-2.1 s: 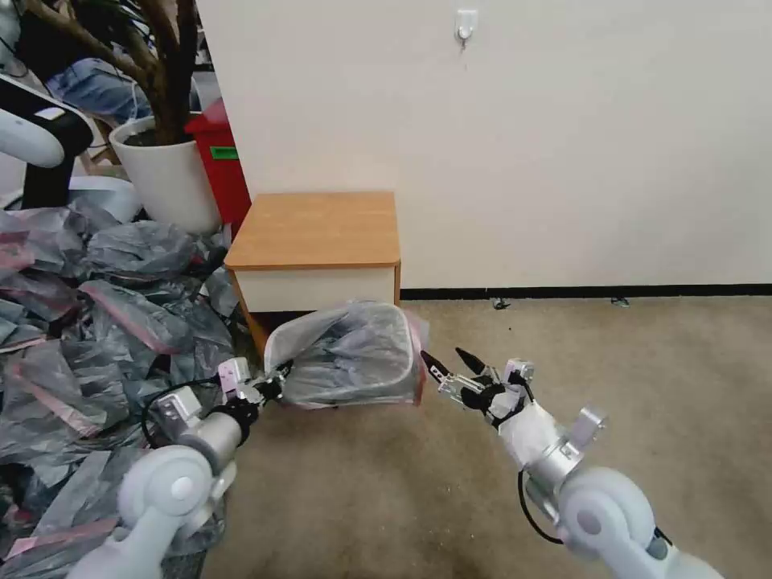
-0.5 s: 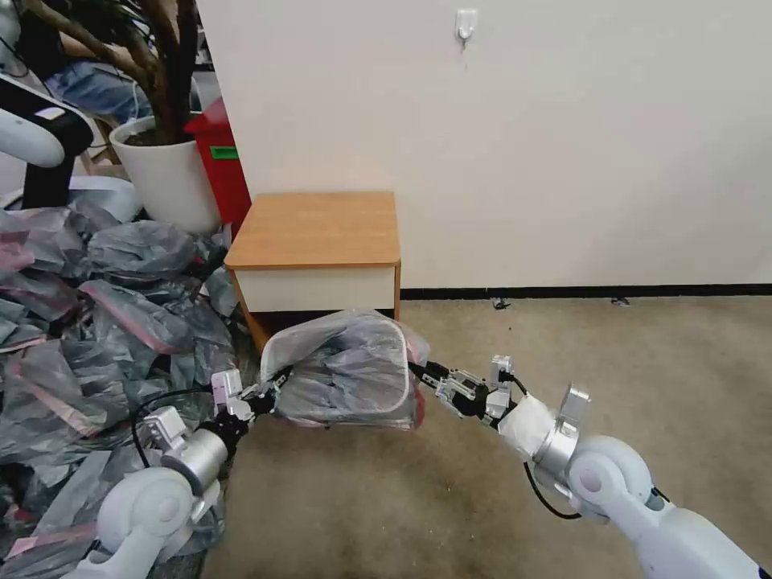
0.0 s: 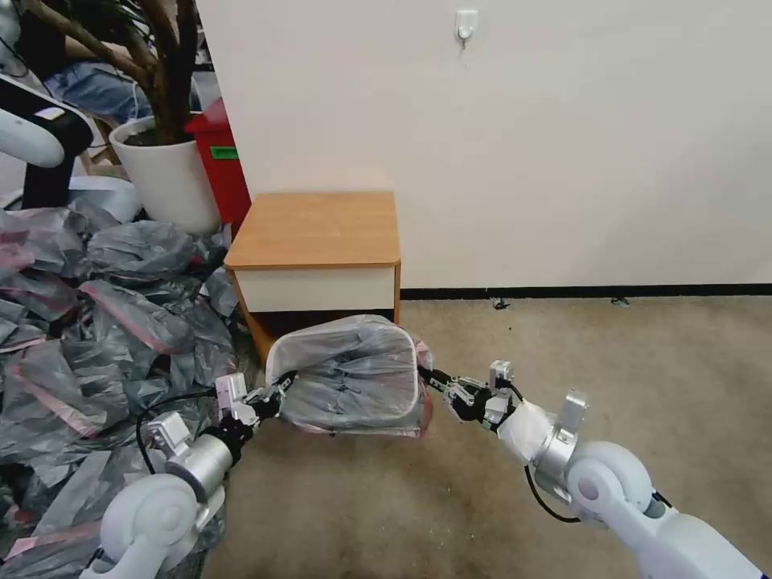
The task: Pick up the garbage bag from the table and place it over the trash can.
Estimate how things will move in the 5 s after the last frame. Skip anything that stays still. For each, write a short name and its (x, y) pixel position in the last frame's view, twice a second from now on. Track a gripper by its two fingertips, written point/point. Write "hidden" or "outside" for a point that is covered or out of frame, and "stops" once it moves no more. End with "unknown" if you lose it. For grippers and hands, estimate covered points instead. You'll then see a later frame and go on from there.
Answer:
grey translucent garbage bag: (349, 376) (353, 382) (355, 388) (358, 392) (358, 392) (357, 390) (355, 385) (345, 378) (341, 385) (343, 385) (355, 396)
pale rectangular trash can: (344, 378) (349, 384) (353, 388) (358, 392) (357, 393) (353, 391) (347, 387) (339, 380) (340, 386) (341, 387) (355, 398)
robot's left gripper: (297, 373)/(299, 373) (301, 377)/(302, 377) (303, 380)/(305, 380) (307, 384)/(308, 383) (308, 386)/(310, 385) (302, 385)/(304, 385) (296, 382)/(298, 382) (289, 377)/(291, 377) (287, 378)/(288, 378) (285, 372)/(287, 372) (294, 381)/(296, 381)
robot's right gripper: (420, 371)/(418, 372) (428, 378)/(426, 379) (434, 381)/(432, 382) (440, 382)/(438, 383) (443, 382)/(441, 383) (460, 374)/(439, 380) (481, 369)/(441, 379) (504, 338)/(460, 351) (456, 324)/(419, 360) (400, 378)/(393, 393) (380, 405)/(380, 405)

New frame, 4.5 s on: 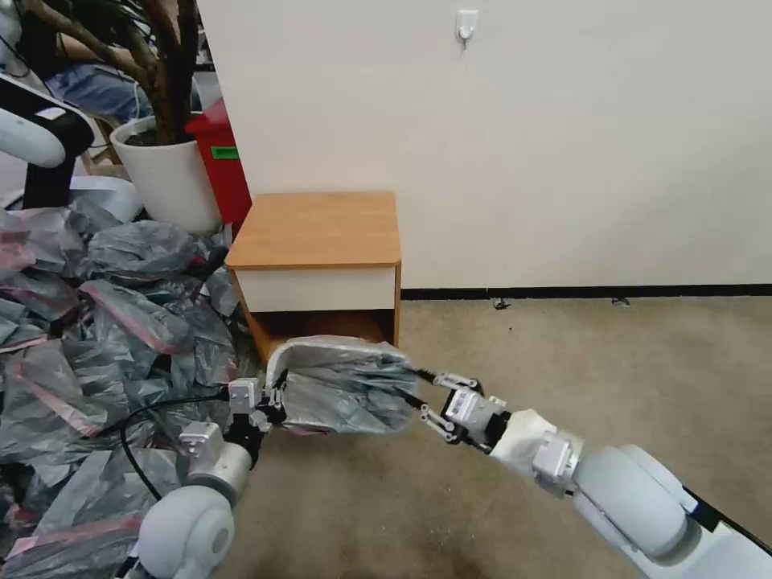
grey translucent garbage bag: (343, 385) (355, 396) (366, 404) (371, 406) (375, 406) (381, 408) (386, 412) (388, 413) (389, 414) (391, 416) (395, 419)
pale rectangular trash can: (341, 387) (355, 398) (366, 406) (371, 408) (375, 409) (381, 411) (386, 414) (388, 416) (389, 417) (391, 418) (395, 421)
robot's left gripper: (285, 372)/(287, 372) (294, 381)/(296, 381) (308, 388)/(310, 388) (310, 387)/(312, 388) (316, 388)/(318, 388) (322, 389)/(323, 390) (326, 391)/(328, 391) (327, 393)/(328, 393) (329, 395)/(331, 395) stops
robot's right gripper: (400, 378)/(393, 393) (380, 405)/(380, 405) (379, 409)/(379, 409) (377, 411)/(377, 411) (373, 409)/(373, 409) (382, 409)/(382, 409) (387, 412)/(387, 413) (394, 416)/(394, 416) (395, 416)/(395, 416) (384, 413)/(384, 414) (387, 416)/(387, 417)

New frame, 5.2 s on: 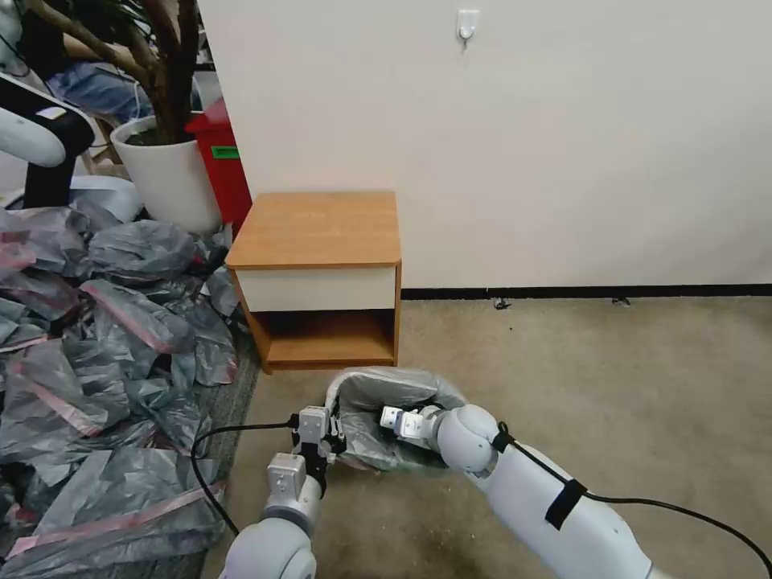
grey translucent garbage bag: (397, 420) (395, 419) (392, 419) (386, 416) (379, 412) (383, 415) (393, 422) (392, 436) (390, 435) (396, 432) (396, 432)
pale rectangular trash can: (397, 422) (395, 422) (392, 421) (386, 419) (379, 414) (383, 418) (390, 425) (389, 443) (387, 445) (393, 443) (393, 443)
robot's left gripper: (336, 398)/(338, 398) (336, 398)/(337, 399) (329, 401)/(331, 401) (323, 400)/(324, 400) (317, 399)/(319, 399) (323, 409)/(324, 409) (330, 432)/(331, 432) (327, 447)/(329, 447) (325, 451)/(331, 449) (317, 445)/(346, 433) (274, 386)/(322, 378)
robot's right gripper: (390, 417)/(390, 418) (393, 418)/(393, 418) (388, 415)/(388, 415) (392, 416)/(392, 416) (398, 417)/(398, 417) (419, 381)/(419, 382) (486, 296)/(468, 302) (519, 306)/(468, 316) (525, 311)/(465, 323) (525, 310)/(466, 322) (560, 307)/(498, 312)

